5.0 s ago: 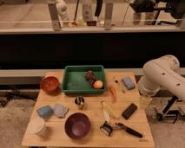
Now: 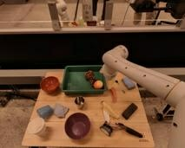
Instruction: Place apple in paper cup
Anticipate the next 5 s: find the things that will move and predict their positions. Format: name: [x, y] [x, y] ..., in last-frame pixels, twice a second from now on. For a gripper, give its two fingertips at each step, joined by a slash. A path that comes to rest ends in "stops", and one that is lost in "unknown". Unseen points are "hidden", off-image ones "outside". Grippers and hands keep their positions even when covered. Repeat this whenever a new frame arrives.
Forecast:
robot's right gripper: [110, 86]/[101, 70] [108, 84]/[98, 69] [106, 83]/[96, 69] [104, 83]/[93, 70] [104, 83]/[92, 71] [104, 83]/[92, 72] [104, 83]/[92, 72] [104, 83]/[92, 72] [104, 80]/[93, 68] [103, 80]/[93, 67] [101, 82]/[93, 69]

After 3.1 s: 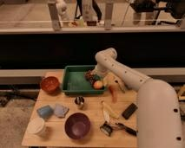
red-yellow apple: [98, 85] [98, 85] [98, 85] [98, 85] [98, 85] [98, 85] [98, 85] [98, 84] [98, 83] [97, 82] [97, 81]
robot's right gripper: [104, 83]/[91, 72] [104, 83]/[92, 72] [104, 80]/[93, 68] [103, 80]/[94, 67] [101, 83]/[93, 69] [100, 85]/[93, 71] [100, 85]/[93, 73] [101, 85]/[94, 74] [101, 86]/[94, 75] [101, 87]/[94, 76] [101, 88]/[94, 76]

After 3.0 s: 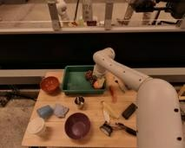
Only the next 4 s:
red-yellow apple: [98, 85] [98, 84] [98, 83] [97, 82] [97, 81] [97, 80] [97, 79] [96, 78] [96, 77]
robot's right gripper: [100, 85]/[93, 73] [101, 85]/[94, 74] [101, 86]/[94, 75] [101, 87]/[94, 76] [101, 88]/[94, 76] [100, 88]/[95, 78] [98, 83]/[94, 76] [98, 81]/[95, 76] [96, 77]/[95, 74]

